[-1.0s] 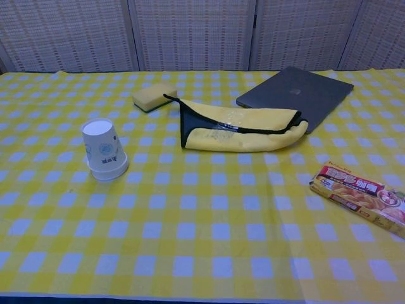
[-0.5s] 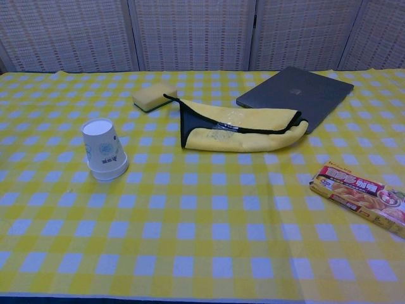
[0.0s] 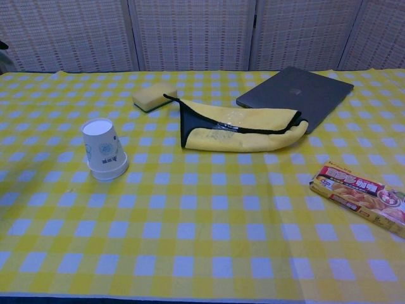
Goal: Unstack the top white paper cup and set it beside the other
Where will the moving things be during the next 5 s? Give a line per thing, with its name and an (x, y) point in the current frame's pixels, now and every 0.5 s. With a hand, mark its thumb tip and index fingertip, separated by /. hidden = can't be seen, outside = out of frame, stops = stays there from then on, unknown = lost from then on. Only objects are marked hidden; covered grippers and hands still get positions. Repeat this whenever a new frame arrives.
white paper cup with blue print: (104, 145) (104, 145) (104, 145) (104, 145) (104, 145) (104, 145) (103, 141) (100, 128) (81, 98) (45, 103) (35, 128)
five-fingered robot hand: outside (37, 114)/(74, 83) (55, 133)/(95, 94) (77, 139)/(111, 108) (83, 139)/(111, 116) (88, 139)/(111, 121) (88, 134)/(109, 117) (84, 119)/(105, 101) (62, 88)/(85, 68) (24, 95)/(47, 74) (14, 121)/(35, 102)

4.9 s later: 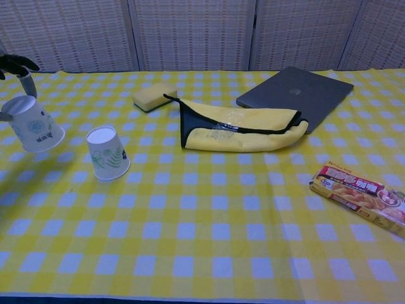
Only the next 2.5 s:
white paper cup with blue print: (34, 125) (40, 142) (46, 153) (50, 153) stops
five-fingered robot hand: (13, 118)/(34, 98) (20, 136)/(40, 116) (26, 144)/(50, 116) (26, 134)/(56, 91) outside outside

